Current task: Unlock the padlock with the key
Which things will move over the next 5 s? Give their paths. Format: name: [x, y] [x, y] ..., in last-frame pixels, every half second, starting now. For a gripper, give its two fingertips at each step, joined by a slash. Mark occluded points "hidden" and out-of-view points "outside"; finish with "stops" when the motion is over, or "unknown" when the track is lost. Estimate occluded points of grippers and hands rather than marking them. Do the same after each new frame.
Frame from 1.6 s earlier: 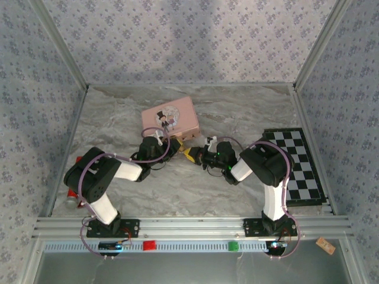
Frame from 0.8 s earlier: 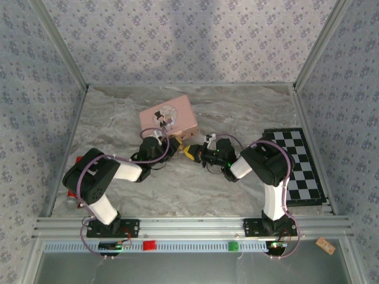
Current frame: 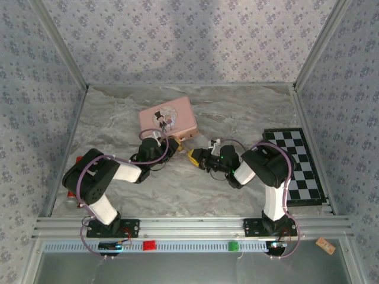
pink tin case: [168, 121] [168, 122] [168, 122] [168, 122] [168, 122] [168, 126] [169, 130] [167, 131] stops
brass padlock: [178, 145] [178, 145] [177, 146] [176, 146] [176, 146] [176, 149] [174, 152] [171, 154] [169, 155] stops
small silver key: [183, 152] [183, 152] [182, 153] [181, 153] [181, 153] [180, 155] [178, 158] [175, 159] [173, 161] stops
robot's left gripper: [178, 144]/[179, 143] [178, 144]/[179, 143] [177, 144]/[178, 143] [177, 145]/[178, 144] [177, 145]/[178, 144] [178, 145]/[178, 144] [174, 152]/[174, 151] [171, 153]/[172, 152] stops
robot's right gripper: [188, 154]/[190, 157] [185, 151]/[186, 153] [186, 152]/[186, 154] [183, 152]/[184, 152] [183, 152]/[183, 152] [184, 151]/[184, 151] [186, 152]/[187, 156] [187, 160]/[190, 162] [183, 169]/[189, 164] [179, 174]/[184, 165] [173, 167]/[178, 159]

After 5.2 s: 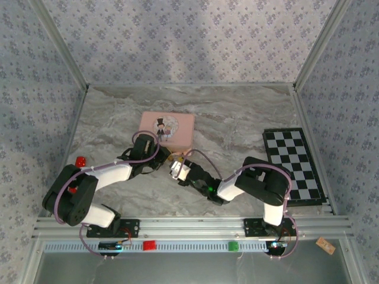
brass padlock: [168, 156] [168, 156] [169, 156] [169, 156] [169, 156] [169, 156] [171, 154] [173, 154] [175, 154] [177, 153] [180, 152]
small silver key: [172, 162] [172, 162] [172, 162] [172, 162] [173, 162] [173, 162] [177, 161] [179, 160] [181, 161] [184, 161] [187, 160]
robot's left gripper: [169, 155]/[170, 154] [170, 155]/[171, 154] [170, 155]/[171, 154] [170, 155]/[171, 154] [170, 155]/[171, 154] [171, 155]/[172, 154] [173, 154]/[174, 153] [174, 154]/[175, 153] [175, 155]/[179, 149] [173, 155]/[177, 148] [149, 152]/[159, 143]
robot's right gripper: [174, 167]/[178, 160] [173, 165]/[177, 160] [173, 164]/[176, 159] [174, 163]/[177, 159] [175, 163]/[176, 160] [176, 162]/[176, 162] [178, 161]/[178, 161] [180, 162]/[180, 162] [182, 163]/[182, 163] [184, 163]/[184, 163] [187, 162]/[187, 162]

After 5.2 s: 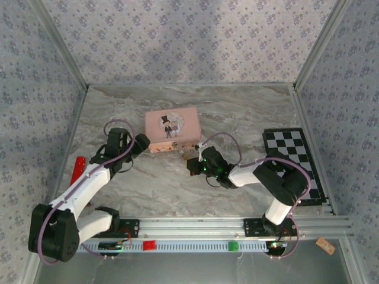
pink tin case: [173, 130] [173, 130] [173, 130] [175, 129] [178, 129] [181, 128] stops
brass padlock: [182, 152] [181, 153] [181, 153] [183, 153] [186, 154] [188, 154] [188, 154] [188, 153] [187, 153] [189, 153] [190, 151]
robot's left gripper: [136, 150]/[147, 141] [139, 143]/[150, 135] [140, 144]/[151, 137] [144, 143]/[154, 136] [154, 144]/[165, 138] [160, 146]/[170, 140] stops
robot's right gripper: [188, 162]/[188, 162] [186, 163]/[186, 163] [186, 164]/[190, 164] [195, 158]/[201, 158] [191, 149]/[196, 148] [190, 147]/[194, 147] [190, 147]/[193, 147] [188, 146]/[191, 146] [188, 147]/[189, 147] [191, 146]/[191, 146] [193, 146]/[193, 146]

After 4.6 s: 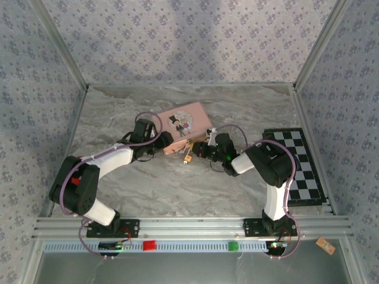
brass padlock: [189, 153] [190, 151] [191, 149] [194, 146] [199, 145] [207, 146] [226, 151] [240, 159] [245, 165] [244, 165] [242, 164]
small silver key: [185, 162] [185, 159] [186, 156] [189, 152] [193, 151] [200, 151] [221, 156] [235, 164] [240, 172] stops
robot's left gripper: [161, 146]/[171, 140] [162, 146]/[171, 140] [163, 146]/[173, 140] [163, 147]/[173, 140] [163, 147]/[173, 140] [163, 147]/[173, 141] [160, 143]/[170, 138] [144, 143]/[156, 137] stops
robot's right gripper: [191, 146]/[191, 146] [193, 146]/[193, 146] [196, 145]/[196, 145] [200, 143]/[200, 143] [205, 142]/[205, 142] [212, 140]/[212, 140] [229, 142]/[229, 142] [245, 151]/[245, 151] [250, 161]/[250, 161] [249, 160]/[249, 160] [245, 156]/[245, 156]

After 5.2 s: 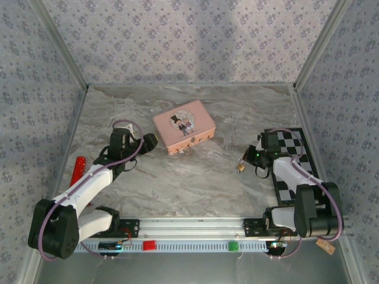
robot's left gripper: [143, 144]/[155, 138] [141, 143]/[153, 137] [133, 141]/[145, 135] [102, 145]/[121, 135] [91, 153]/[110, 140] [96, 137]/[117, 131] [106, 138]/[127, 136] stops
robot's right gripper: [246, 156]/[246, 156] [247, 156]/[249, 157] [248, 150]/[257, 154] [254, 135]/[271, 137] [245, 137]/[268, 136] [244, 140]/[267, 139] [250, 140]/[273, 141] [253, 141]/[275, 143] [254, 139]/[276, 141] [250, 136]/[271, 135] [248, 137]/[268, 135]

